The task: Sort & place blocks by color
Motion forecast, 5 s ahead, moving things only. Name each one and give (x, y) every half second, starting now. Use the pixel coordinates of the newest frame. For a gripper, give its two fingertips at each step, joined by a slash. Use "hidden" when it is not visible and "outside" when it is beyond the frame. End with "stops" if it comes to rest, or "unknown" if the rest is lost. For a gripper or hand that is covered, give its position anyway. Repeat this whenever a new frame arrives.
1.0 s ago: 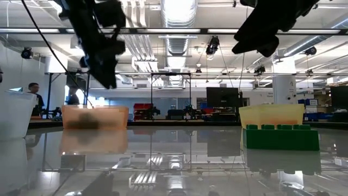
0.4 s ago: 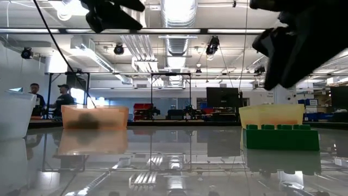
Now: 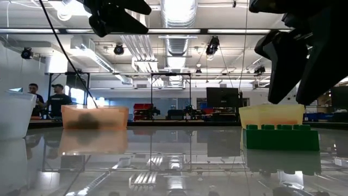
green toy block: (281, 138) (281, 138) (259, 107) (246, 89) hidden hidden hidden (177, 30) (45, 57) hidden hidden
robot's left gripper: (146, 30)/(149, 13) (146, 30)/(149, 13) (151, 20)/outside (158, 5)/outside outside outside outside (185, 6)/outside (74, 74)/(80, 72) (4, 74)/(10, 76) (81, 48)/(69, 40)
robot's right gripper: (296, 100)/(273, 101) (305, 143)/(276, 132) (286, 140)/(275, 134) (221, 49)/(216, 49) outside outside outside outside/(200, 1) outside/(224, 2) outside/(222, 10) (246, 17)/(239, 23)

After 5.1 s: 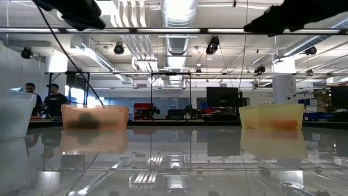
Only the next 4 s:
robot's left gripper: (101, 30)/(93, 23) (103, 38)/(103, 38) (94, 53)/(94, 53) (94, 54)/(94, 54) (94, 65)/(94, 65) (93, 82)/(93, 82) (90, 101)/(90, 101) (88, 105)/(88, 105) (88, 105)/(88, 105)
robot's right gripper: (250, 24)/(243, 28) (266, 35)/(261, 37) (274, 29)/(272, 30) (273, 44)/(272, 45) (276, 60)/(275, 60) stops

